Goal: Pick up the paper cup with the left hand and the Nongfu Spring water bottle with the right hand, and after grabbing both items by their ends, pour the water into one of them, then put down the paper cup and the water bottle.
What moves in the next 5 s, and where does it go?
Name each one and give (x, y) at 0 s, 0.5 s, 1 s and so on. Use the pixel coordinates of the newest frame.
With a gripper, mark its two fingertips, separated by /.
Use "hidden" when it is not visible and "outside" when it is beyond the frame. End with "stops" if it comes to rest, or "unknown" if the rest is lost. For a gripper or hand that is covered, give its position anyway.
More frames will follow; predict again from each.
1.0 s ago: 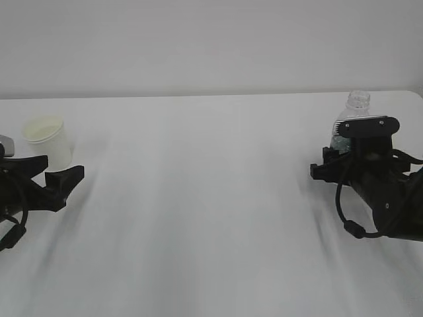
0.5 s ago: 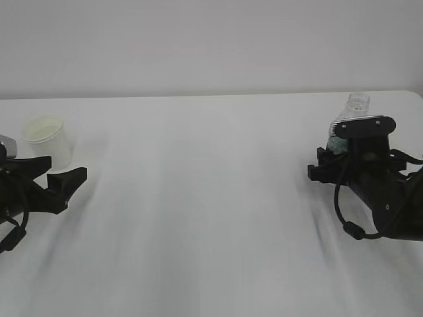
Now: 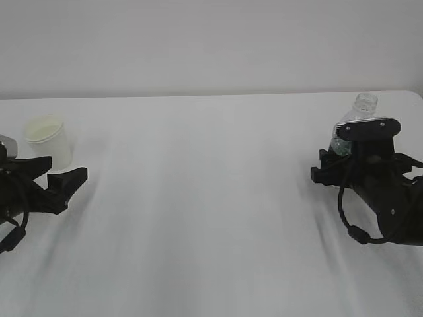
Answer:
robot's left gripper: (53, 163)/(82, 173) (54, 163)/(83, 173) (51, 158)/(80, 167) (40, 136)/(72, 145) (23, 111)/(57, 121) (2, 86)/(39, 94) outside/(12, 66) outside outside stops
robot's right gripper: (323, 157)/(356, 152) (327, 155)/(362, 150) (326, 159)/(360, 155) (327, 156)/(362, 151) (330, 142)/(367, 136) (335, 130)/(373, 124) (341, 122)/(380, 117) (351, 110)/(392, 103) (365, 98)/(408, 90) (402, 84)/outside outside

